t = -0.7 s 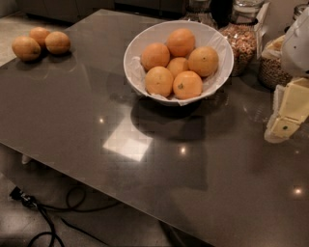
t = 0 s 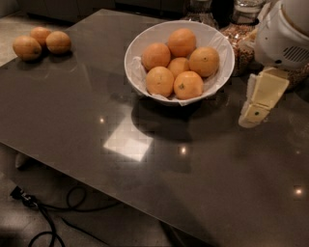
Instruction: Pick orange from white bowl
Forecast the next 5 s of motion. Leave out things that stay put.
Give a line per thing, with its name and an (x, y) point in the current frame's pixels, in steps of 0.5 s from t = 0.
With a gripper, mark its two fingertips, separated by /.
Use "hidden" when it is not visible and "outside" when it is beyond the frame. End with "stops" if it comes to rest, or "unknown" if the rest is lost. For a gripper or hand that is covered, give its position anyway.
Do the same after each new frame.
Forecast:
robot gripper: (245, 124)/(240, 44) (230, 113)/(226, 36) (214, 102)/(212, 28) (204, 93)/(203, 23) (204, 88)/(203, 21) (205, 82)/(203, 17) (207, 79)/(203, 18) (206, 75)/(203, 26) (206, 76)/(202, 31) (206, 77)/(201, 37) (204, 78)/(198, 42)

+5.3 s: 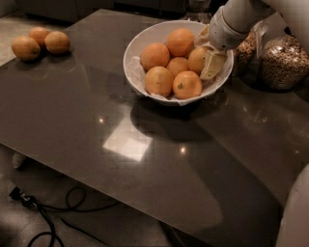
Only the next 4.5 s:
orange: (203, 61) (202, 61) (201, 61) (200, 61) (199, 61) (198, 60) (197, 55) (196, 48) (192, 53) (195, 56)
robot gripper: (204, 79)/(196, 44) (202, 78)/(195, 46) (200, 77)/(193, 48) (200, 77)/(193, 48) (198, 77)/(191, 48) (197, 76)/(189, 47) (196, 71)/(188, 42) (195, 65)/(187, 34) (191, 70)/(184, 39) (192, 72)/(188, 41)

